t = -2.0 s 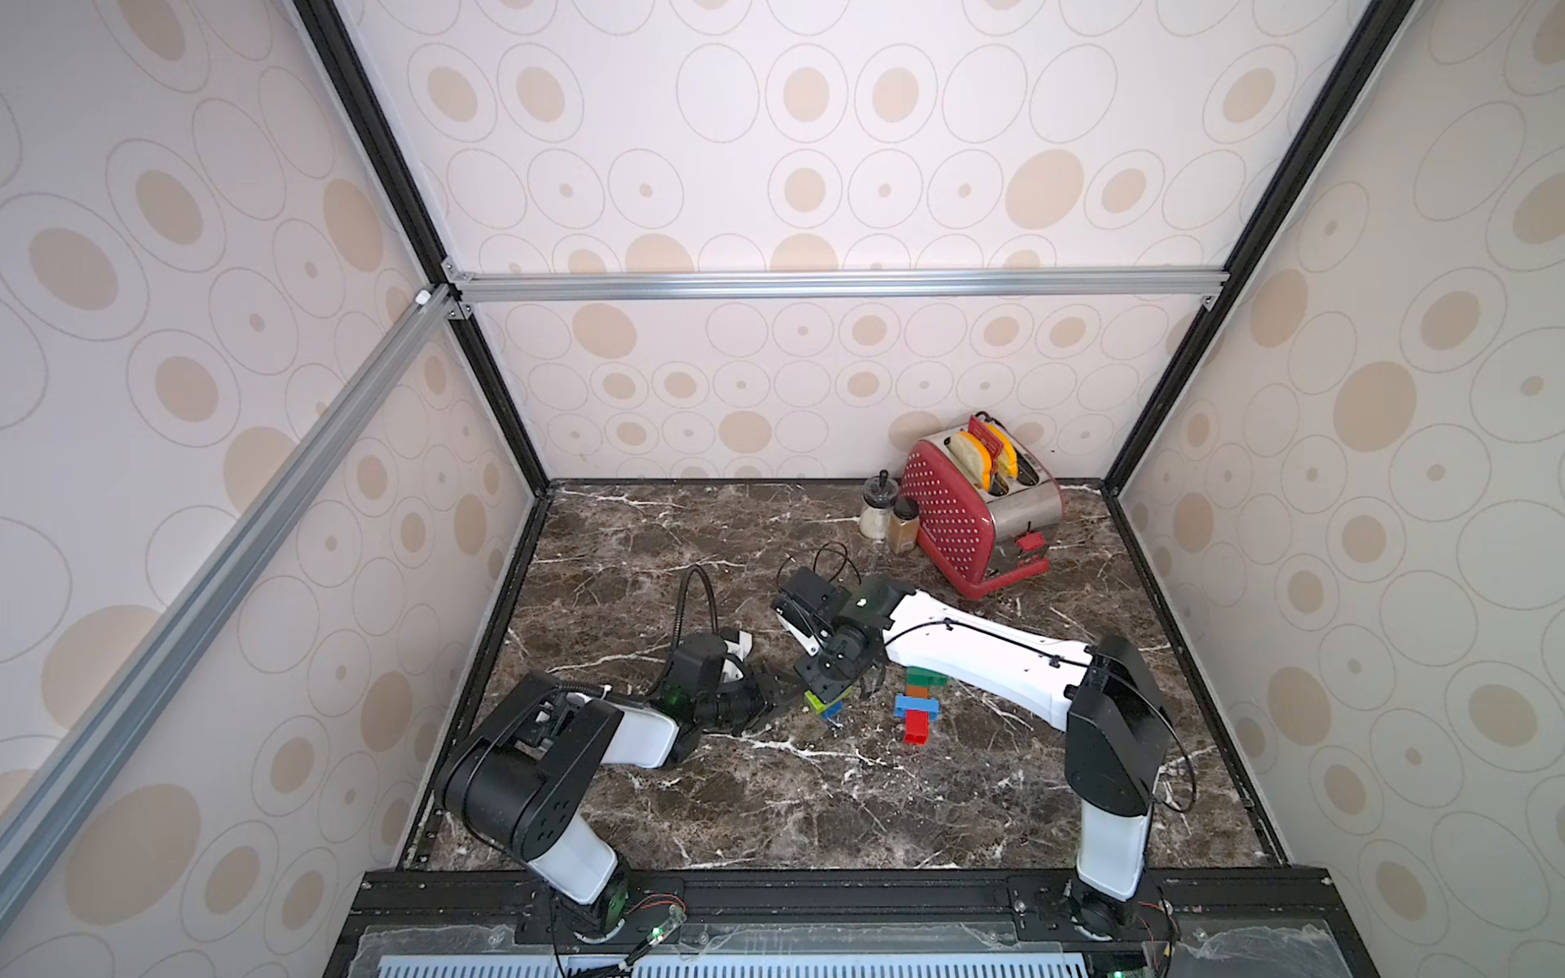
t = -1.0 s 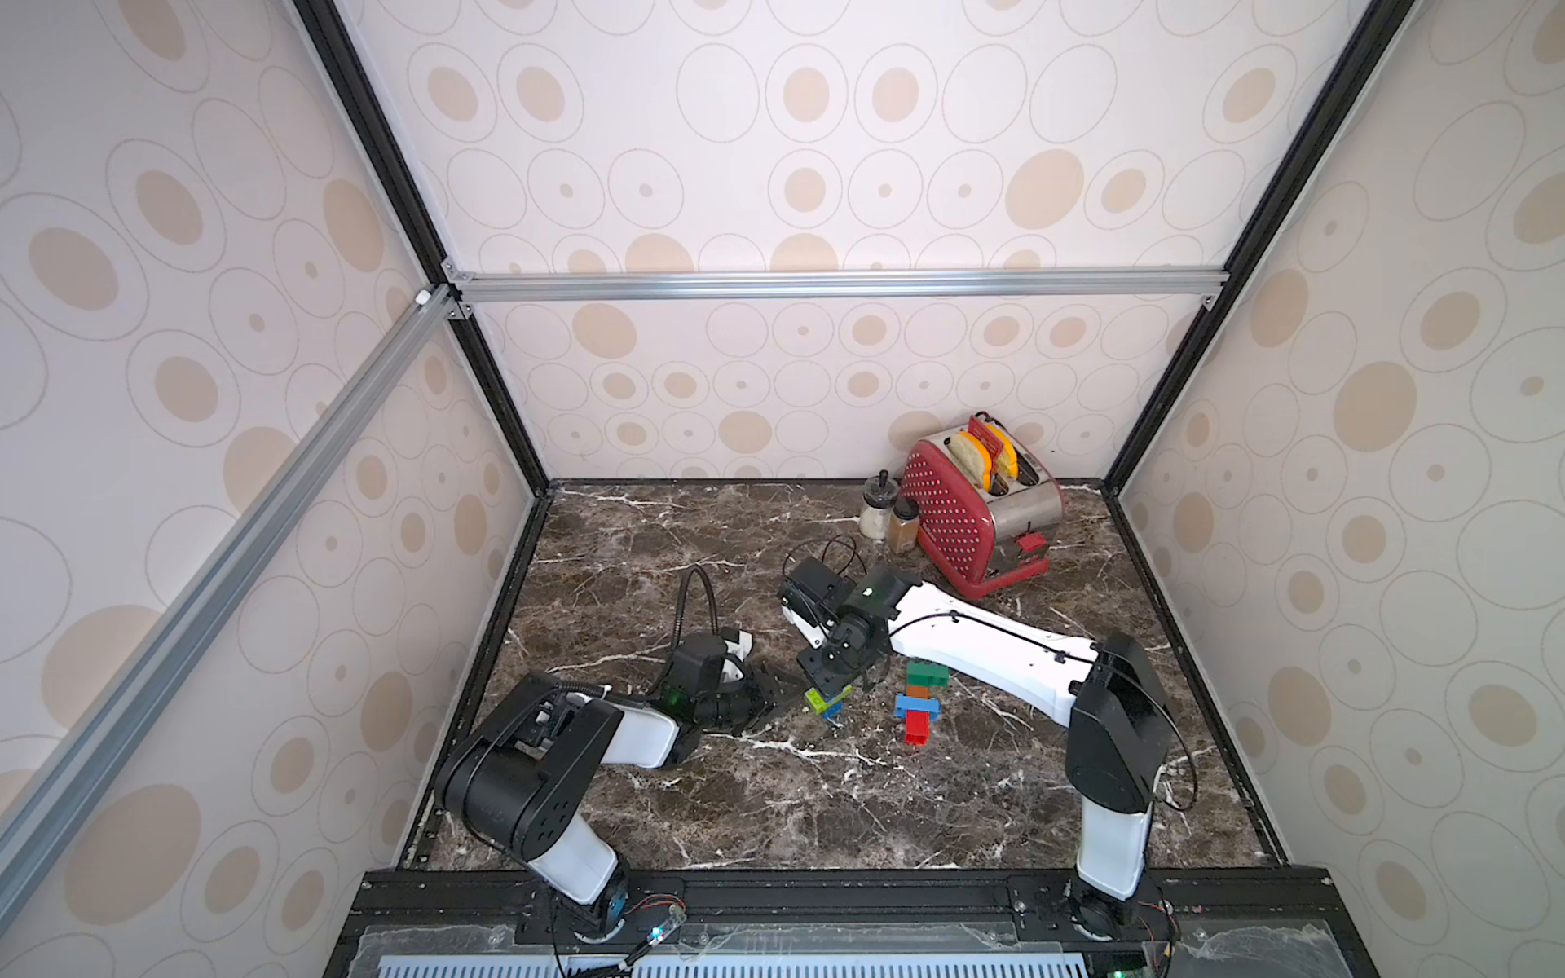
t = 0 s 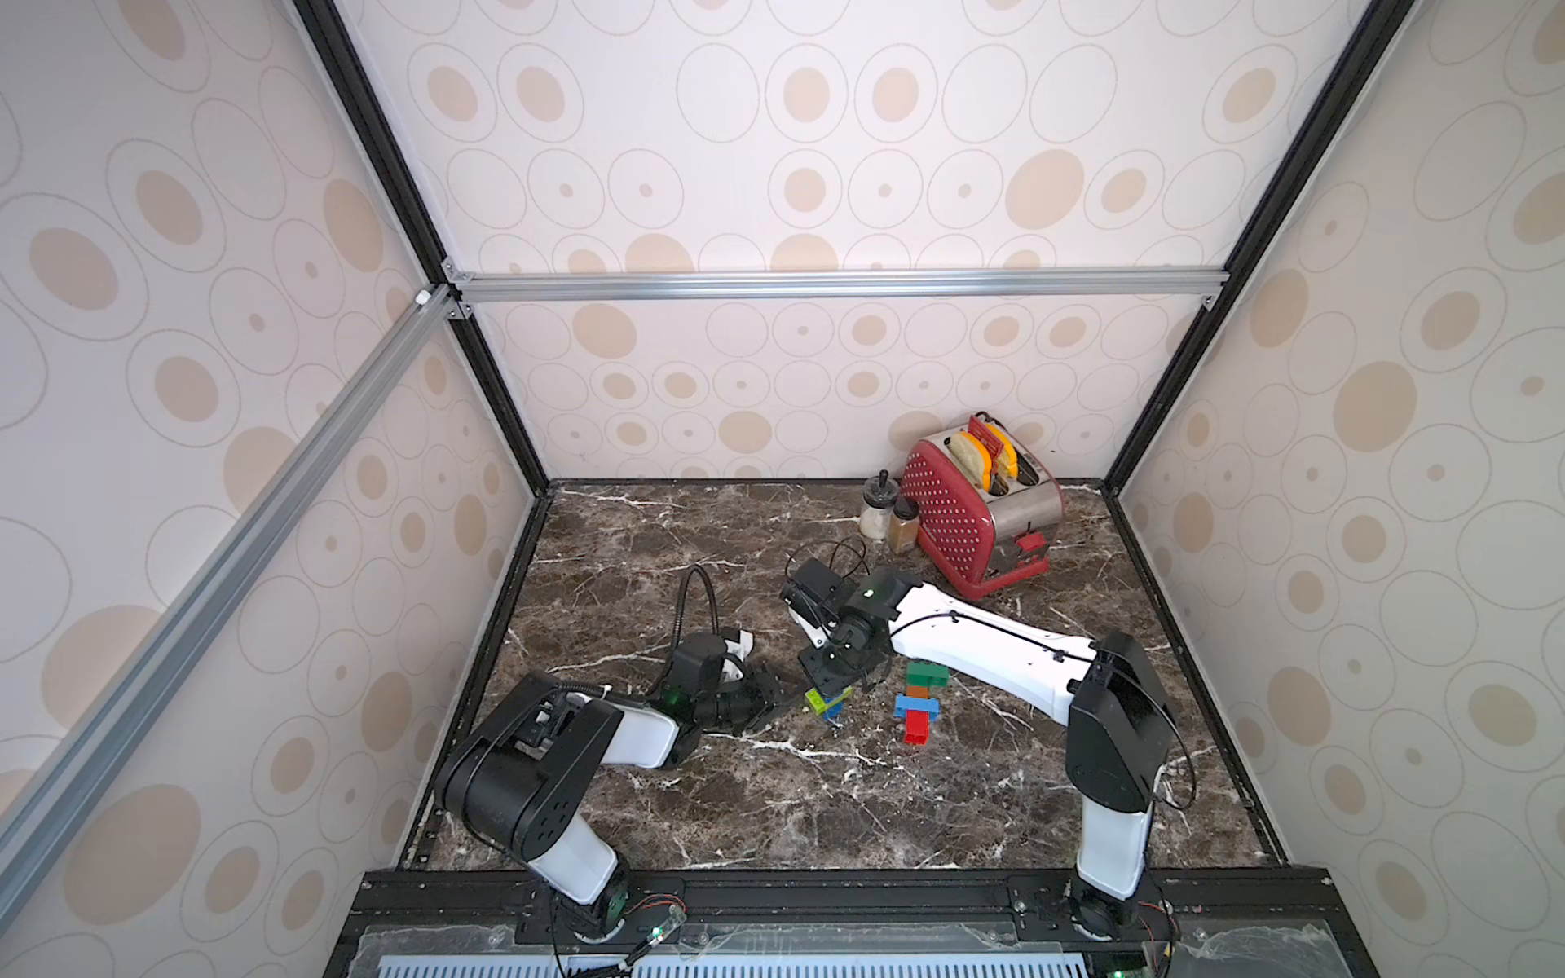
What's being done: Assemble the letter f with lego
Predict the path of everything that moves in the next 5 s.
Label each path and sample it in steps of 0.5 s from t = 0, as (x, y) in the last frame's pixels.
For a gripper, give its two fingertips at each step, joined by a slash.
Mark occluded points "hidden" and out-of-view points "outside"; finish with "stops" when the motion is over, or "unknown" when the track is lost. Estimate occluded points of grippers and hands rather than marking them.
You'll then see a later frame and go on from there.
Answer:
light blue lego brick: hidden hidden hidden hidden hidden (694, 655) (736, 641) (780, 638) stops
robot's left gripper: (794, 701)/(807, 687) (794, 701)/(807, 688) (784, 694)/(805, 676) (732, 680)/(777, 653) (669, 673)/(724, 640) (662, 664)/(709, 631) (717, 639)/(763, 613) (692, 644)/(737, 607) (614, 664)/(658, 614) (624, 675)/(667, 627) (626, 676)/(666, 628)
robot's right gripper: (821, 683)/(838, 674) (821, 685)/(838, 676) (822, 684)/(838, 676) (821, 688)/(843, 676) (809, 679)/(841, 660) (844, 634)/(890, 614) (851, 628)/(898, 613) (822, 594)/(867, 584) (748, 629)/(793, 620) (756, 620)/(804, 617) (752, 632)/(794, 631)

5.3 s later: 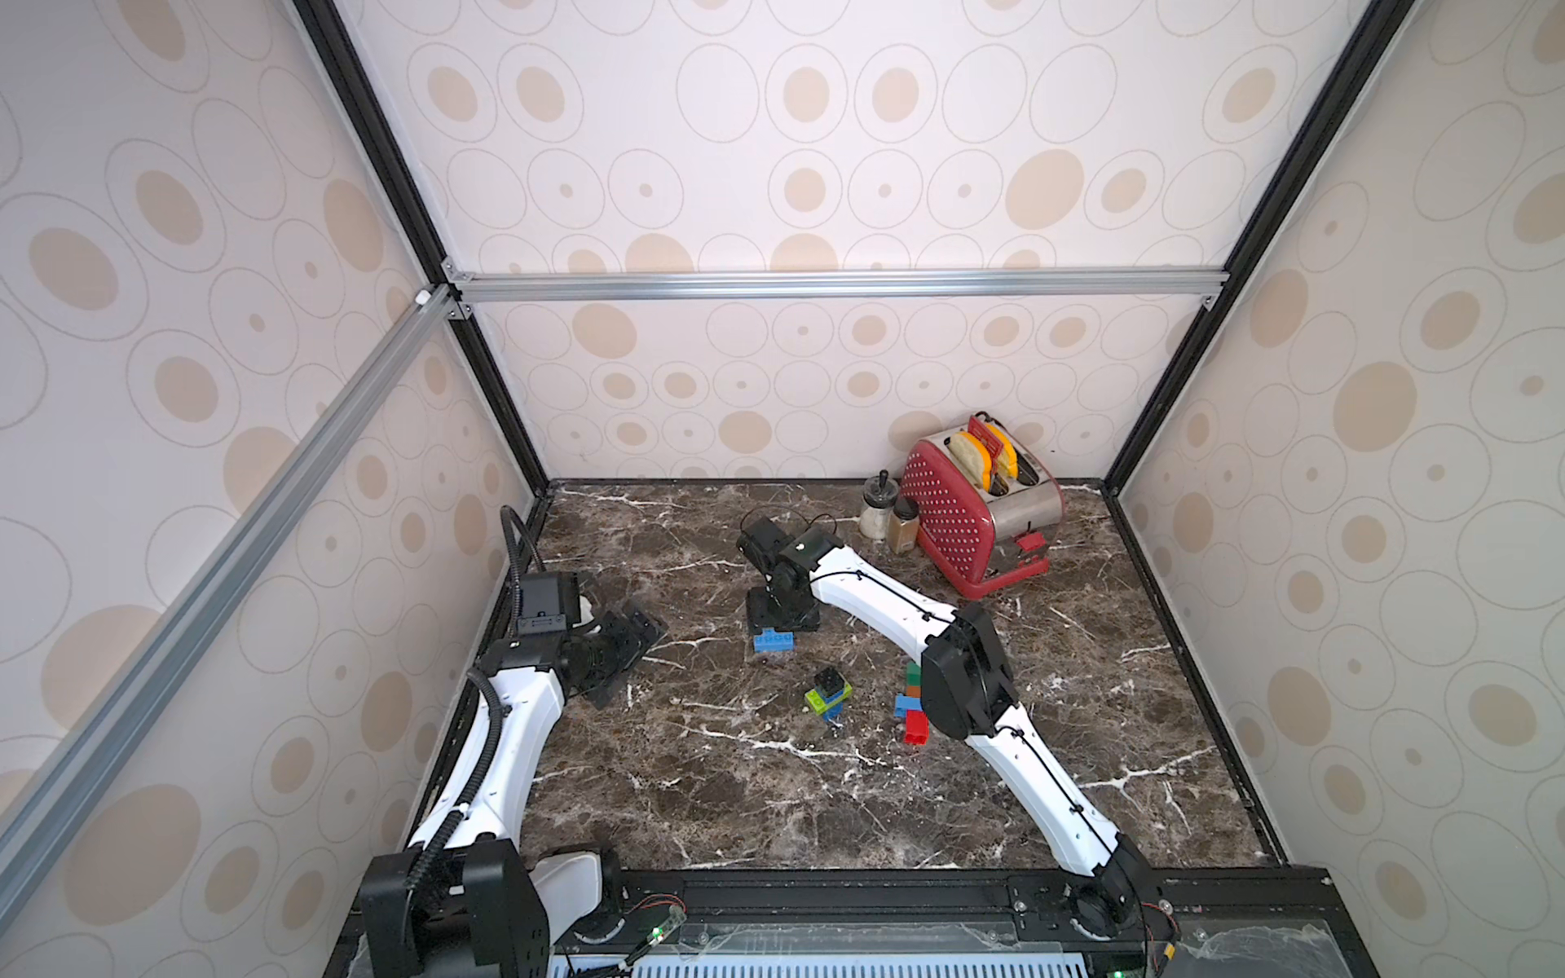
light blue lego brick: (773, 641) (775, 638) (779, 640) (780, 641) (811, 607) (838, 627) (833, 659) (827, 675) stops
robot's left gripper: (626, 675)/(664, 626) (628, 676)/(664, 628) (628, 676)/(664, 628) (629, 676)/(665, 629) (649, 673)/(685, 632) (767, 695)/(788, 677) (788, 691)/(804, 678) (799, 702)/(814, 691) stops
robot's right gripper: (754, 631)/(790, 631) (755, 629)/(793, 623) (756, 636)/(798, 629) (761, 636)/(796, 631) (761, 604)/(797, 595) (834, 623)/(870, 610) (822, 659)/(857, 644) (819, 667)/(853, 649) stops

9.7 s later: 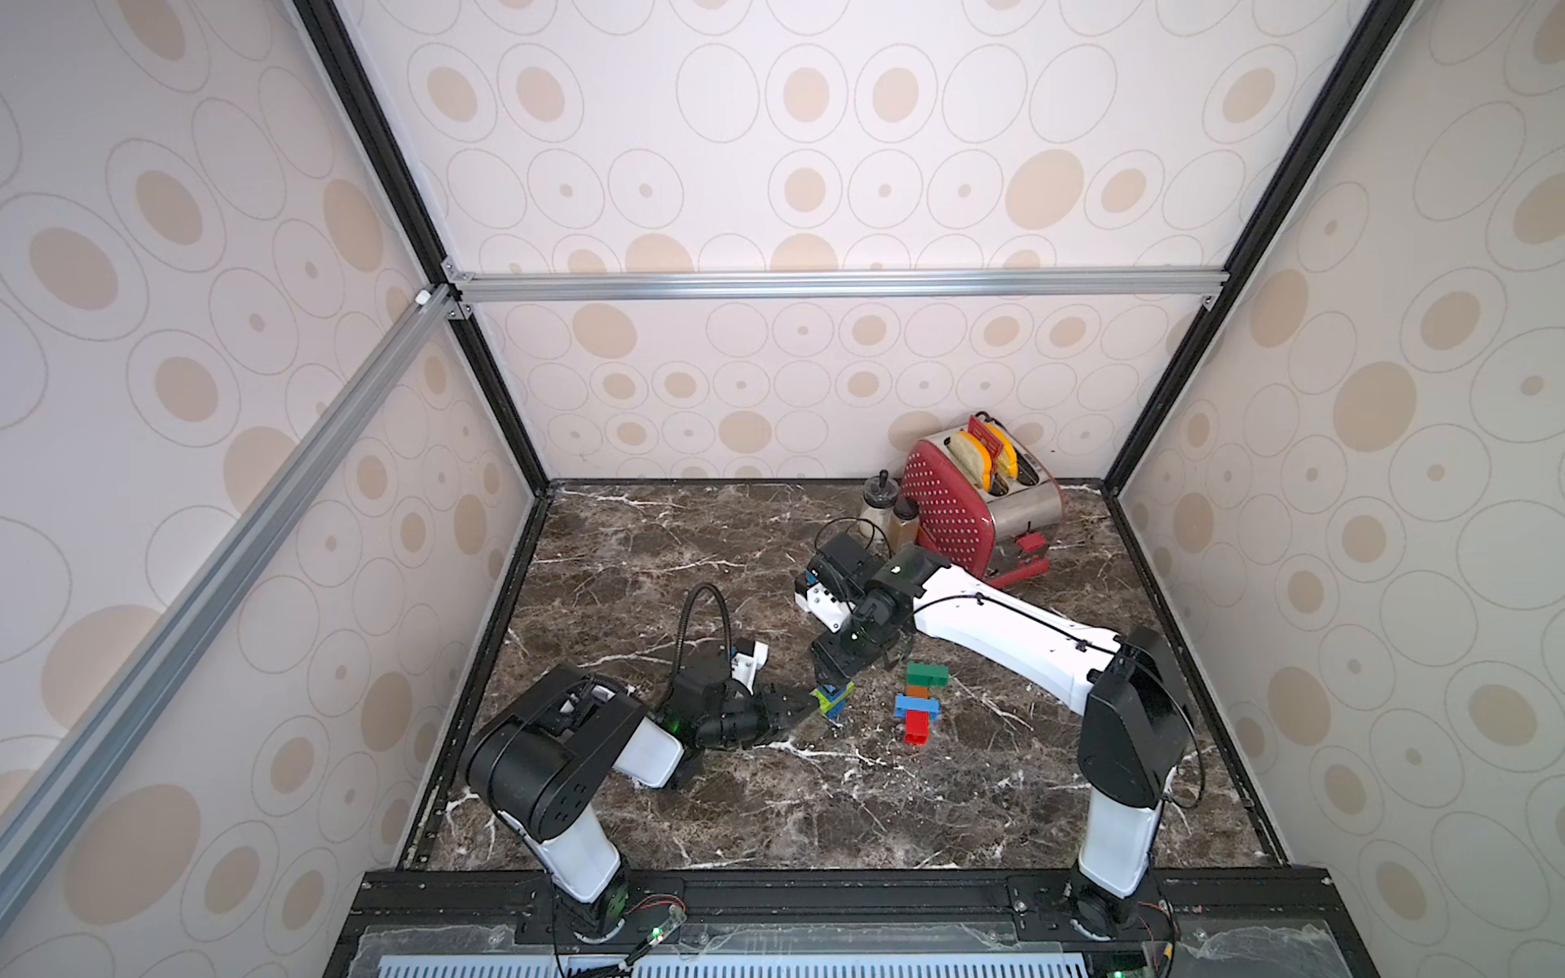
robot's left gripper: (809, 712)/(818, 704) (804, 714)/(818, 705) (803, 714)/(818, 704) (807, 709)/(820, 700) (811, 705)/(822, 697) (813, 704)/(823, 696) (813, 704)/(823, 696) (811, 706)/(822, 699) (808, 708)/(821, 699) (793, 711)/(815, 699) (776, 710)/(804, 703)

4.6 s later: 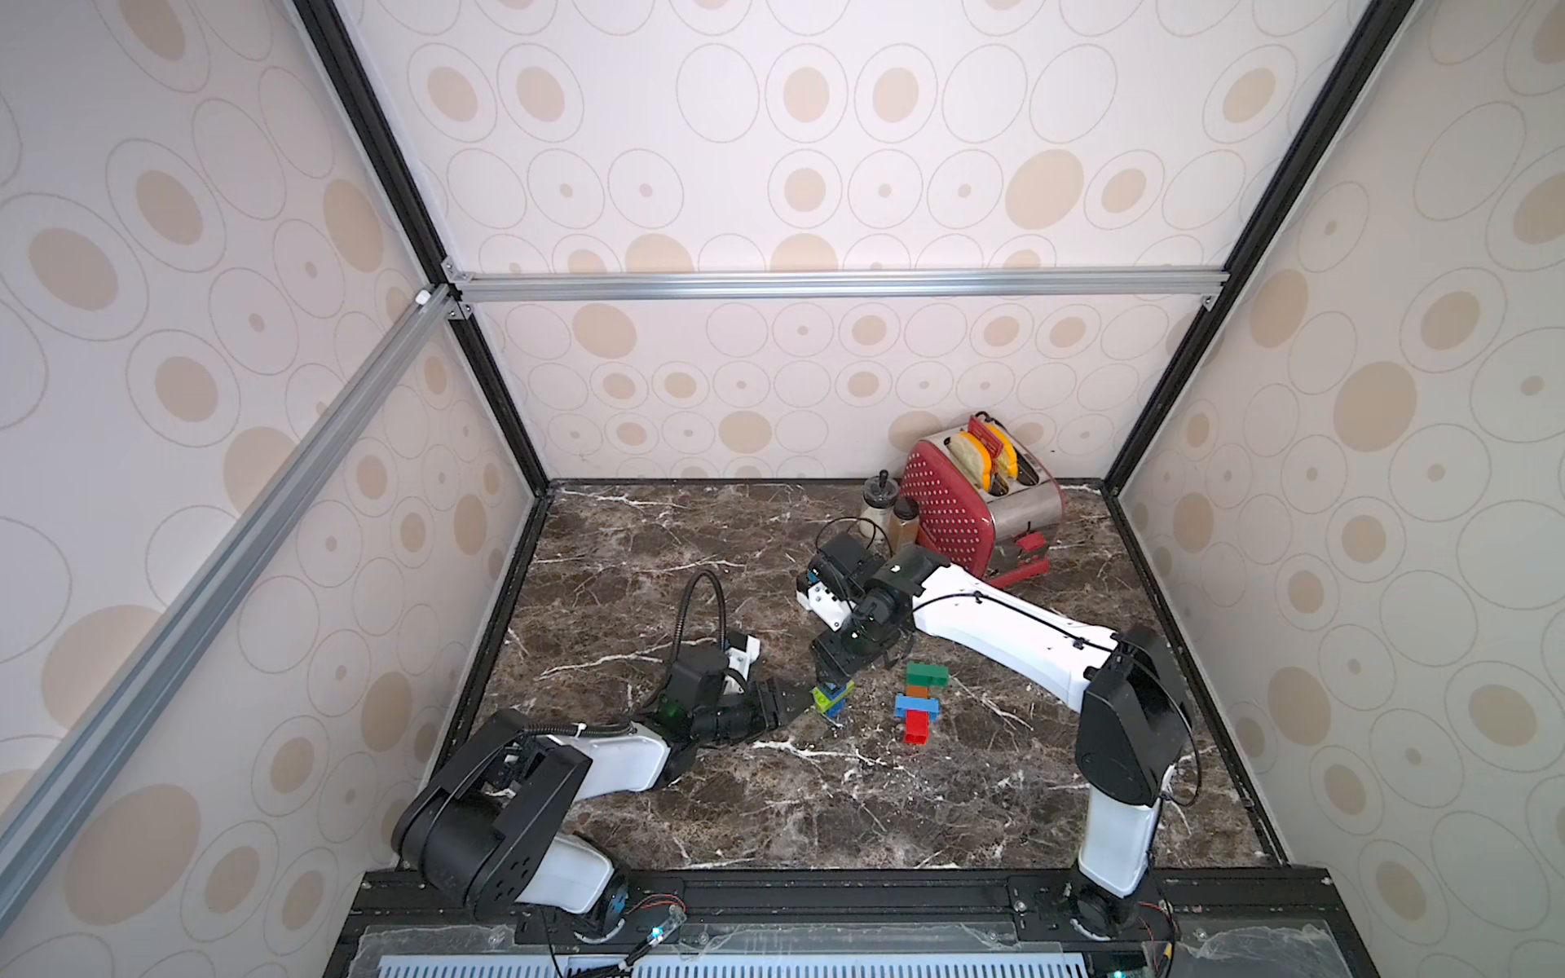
light blue lego brick: (836, 685) (839, 684) (842, 683) (849, 680) (863, 678) (861, 666) (855, 656) stops
robot's left gripper: (791, 712)/(813, 701) (771, 702)/(801, 698) (747, 695)/(782, 701) (746, 692)/(784, 699) (761, 695)/(800, 709) (787, 690)/(825, 719) (814, 677)/(849, 716) (825, 669)/(856, 703) (829, 667)/(854, 694) stops

